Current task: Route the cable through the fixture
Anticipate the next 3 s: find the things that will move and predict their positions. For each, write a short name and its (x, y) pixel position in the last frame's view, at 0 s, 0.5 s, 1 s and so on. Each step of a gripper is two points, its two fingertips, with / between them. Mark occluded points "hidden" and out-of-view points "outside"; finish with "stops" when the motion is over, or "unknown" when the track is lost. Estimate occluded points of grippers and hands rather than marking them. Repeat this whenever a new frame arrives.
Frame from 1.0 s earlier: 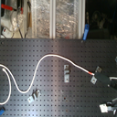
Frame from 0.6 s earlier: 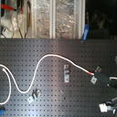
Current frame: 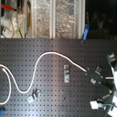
robot's right gripper: (106, 51)/(106, 50) (98, 46)/(98, 44) (93, 40)/(94, 38) (91, 36)/(91, 35) (92, 38)/(92, 37) (92, 38)/(92, 36) (89, 38)/(89, 37)

